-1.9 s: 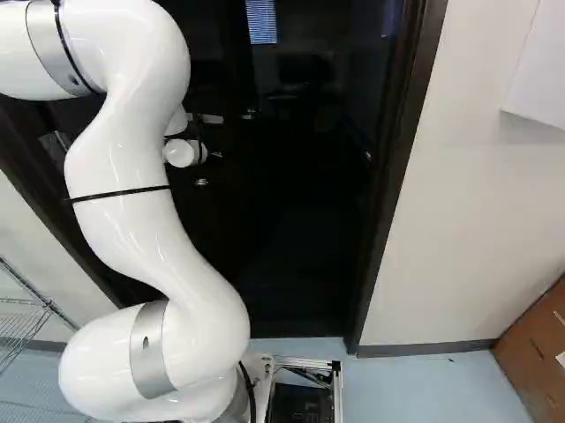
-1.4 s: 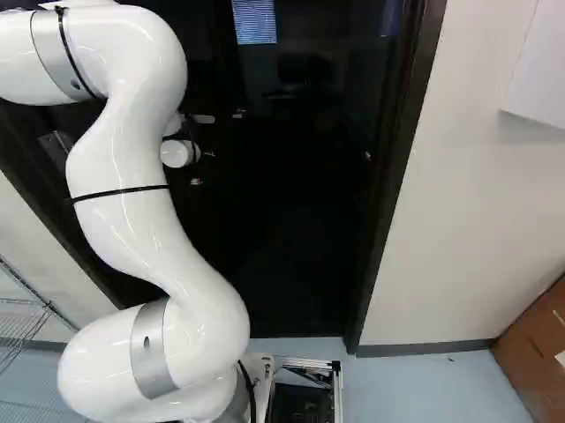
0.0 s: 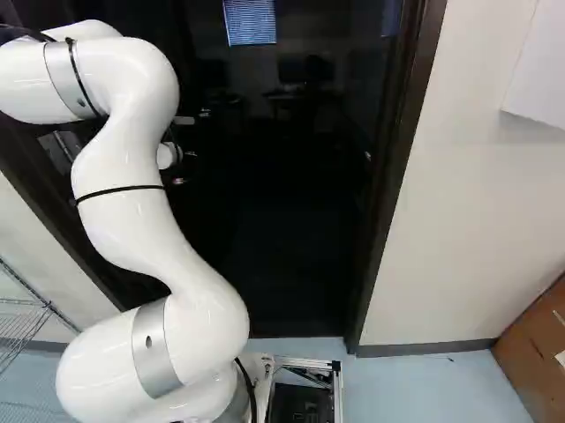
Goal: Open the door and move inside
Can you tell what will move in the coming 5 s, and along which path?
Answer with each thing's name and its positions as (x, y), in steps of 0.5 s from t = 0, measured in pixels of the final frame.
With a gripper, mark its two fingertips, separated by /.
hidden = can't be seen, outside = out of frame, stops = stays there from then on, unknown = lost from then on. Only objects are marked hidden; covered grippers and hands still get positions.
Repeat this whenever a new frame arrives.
dark brown door: (150, 135) (143, 134) (137, 134) stops
black robot gripper: (175, 136)/(203, 136) (168, 137)/(195, 137) (162, 137)/(189, 137) (161, 137)/(188, 137) (162, 137)/(189, 137) (167, 137)/(195, 137) (174, 137)/(203, 137) (183, 137)/(212, 137) (192, 137)/(222, 137) (200, 138)/(232, 138) (207, 140)/(241, 140)

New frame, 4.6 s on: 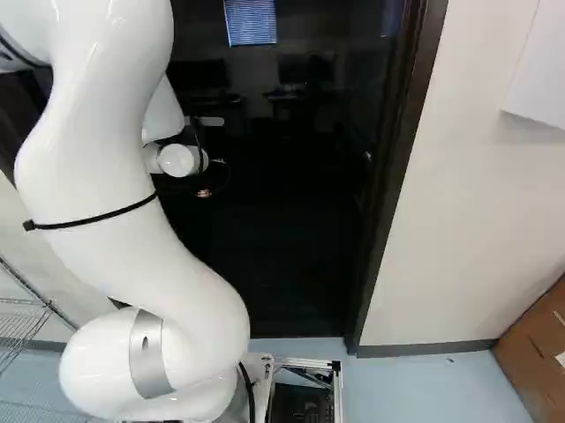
black robot gripper: (201, 138)/(234, 138) (208, 140)/(243, 140) (214, 142)/(250, 142) (220, 144)/(258, 144) (226, 147)/(265, 147) (229, 153)/(269, 152) (231, 158)/(272, 158) (233, 166)/(275, 165) (234, 179)/(278, 179) (235, 184)/(280, 184) (235, 184)/(280, 184)

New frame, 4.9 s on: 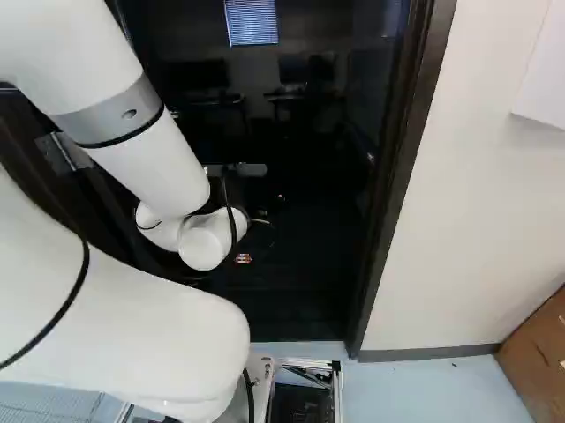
dark brown door: (132, 137) (125, 148) (115, 166) (103, 189) (94, 208) (86, 224) (78, 240) (71, 252) (64, 266) (55, 282) (46, 308)

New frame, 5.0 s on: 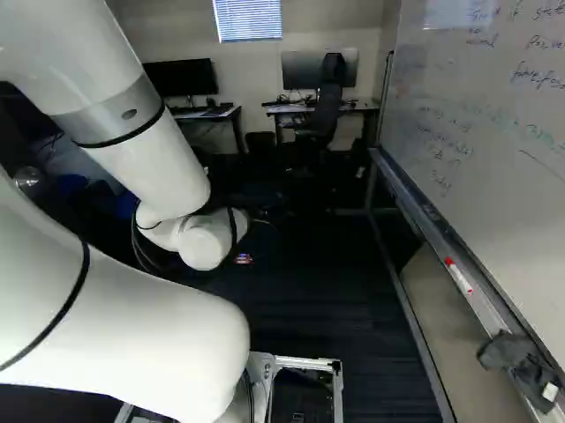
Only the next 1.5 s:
dark brown door: (46, 308) (39, 339) (36, 356) (32, 372)

